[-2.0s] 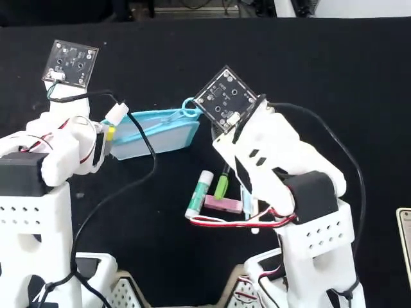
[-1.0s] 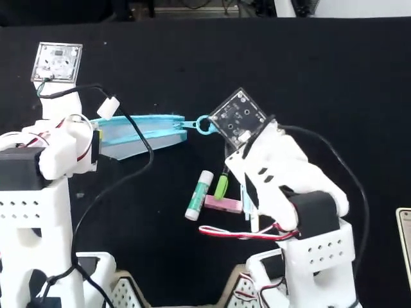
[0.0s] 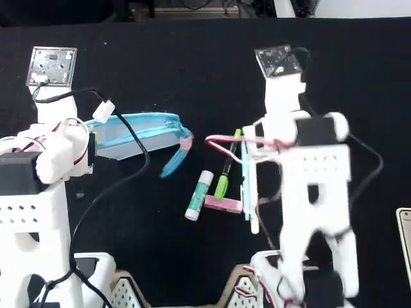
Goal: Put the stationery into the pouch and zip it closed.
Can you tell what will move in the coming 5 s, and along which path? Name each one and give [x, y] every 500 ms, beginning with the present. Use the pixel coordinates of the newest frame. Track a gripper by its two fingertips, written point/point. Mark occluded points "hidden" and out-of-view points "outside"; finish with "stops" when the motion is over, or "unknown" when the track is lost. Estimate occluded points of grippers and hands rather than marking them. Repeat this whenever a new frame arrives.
white pastel pen: [253, 181] [253, 181] [253, 181] [259, 179] [264, 178] [270, 176] [277, 153] [284, 160] [282, 170] [280, 180] [278, 189]
right gripper: [250, 132]/[272, 127] [244, 141]/[265, 139] [246, 141]/[259, 140] [250, 140]/[262, 138] [253, 139]/[264, 137] [257, 137]/[266, 135] [270, 117]/[279, 115] [279, 122]/[288, 121] [272, 134]/[283, 132] [266, 144]/[278, 142] [262, 144]/[276, 142]

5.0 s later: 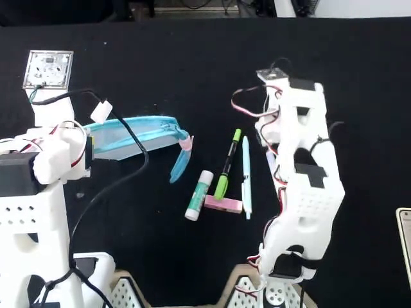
blue mesh zipper pouch: [135, 137] [135, 137] [135, 137] [135, 137] [143, 140] [145, 140] [146, 144] stops
white pastel pen: [278, 189] [279, 189] [269, 167] [230, 146] [187, 125] [151, 119] [148, 103] [142, 124] [145, 145] stops
left gripper: [89, 141]/[89, 135] [89, 141]/[89, 135] [89, 141]/[89, 135] [89, 141]/[89, 135] [101, 143]/[101, 138] [101, 144]/[101, 139] [103, 148]/[103, 142] stops
right gripper: [262, 144]/[276, 142] [265, 147]/[274, 144] [252, 130]/[263, 125] [209, 126]/[224, 116] [181, 110]/[196, 93] [134, 105]/[146, 90] [128, 83]/[141, 68] [124, 111]/[136, 96] [148, 151]/[166, 125] [226, 152]/[248, 137] [238, 145]/[261, 140]

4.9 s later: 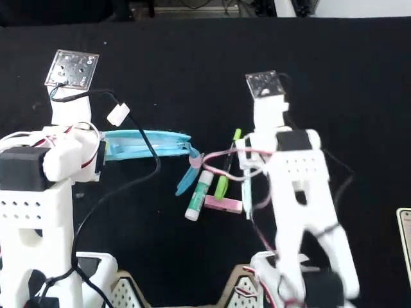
light blue pen: [247, 178] [247, 178] [248, 182] [264, 181] [268, 183] [269, 180] [265, 172] [225, 153] [185, 134] [152, 122] [150, 136]
right gripper: [239, 146]/[262, 141] [236, 140]/[256, 137] [241, 141]/[252, 139] [254, 139]/[263, 137] [254, 142]/[268, 140] [255, 146]/[265, 143] [251, 137]/[260, 134] [209, 122]/[219, 116] [167, 107]/[178, 98] [136, 101]/[148, 87] [154, 125]/[167, 106]

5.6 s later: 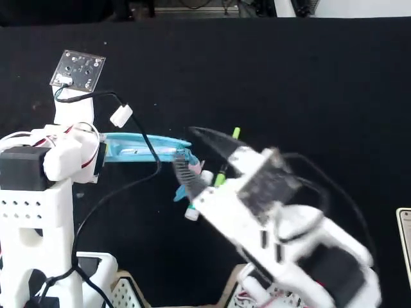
green and black pen: [226, 163] [226, 163] [226, 163] [226, 163] [241, 151] [256, 139] [265, 150] [270, 178] hidden hidden [263, 141]
right gripper: [175, 155]/[189, 128] [230, 157]/[252, 146] [225, 142]/[245, 145] [229, 133]/[243, 136] [240, 116]/[252, 117] [251, 98]/[260, 98] [257, 110]/[266, 109] [253, 145]/[263, 142] [252, 144]/[261, 142] [250, 133]/[260, 129] [247, 114]/[259, 109]

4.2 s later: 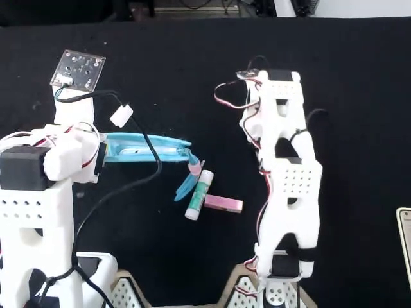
green and black pen: hidden hidden [263, 141] [217, 148] [172, 139] [157, 142] [153, 149] [143, 152] stops
right gripper: [251, 144]/[261, 142] [249, 125]/[259, 121] [246, 107]/[258, 101] [196, 134]/[209, 122] [155, 129]/[168, 117] [142, 135]/[153, 123] [167, 144]/[181, 127] [203, 158]/[221, 139] [213, 195]/[227, 179] [216, 209]/[228, 195] [216, 208]/[225, 195]

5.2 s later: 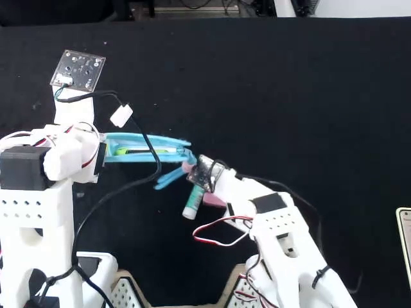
pink eraser: [221, 202] [262, 196] [272, 201] [274, 204] [274, 205] [269, 196] [249, 172] [182, 154] [143, 139] [144, 149] [147, 154]
right gripper: [216, 207]/[224, 196] [258, 201]/[267, 191] [265, 202]/[279, 192] [259, 194]/[276, 185] [261, 198]/[274, 191] [256, 189]/[269, 181] [235, 168]/[248, 156] [167, 157]/[182, 138] [130, 139]/[143, 125] [132, 150]/[145, 135] [137, 157]/[149, 141]

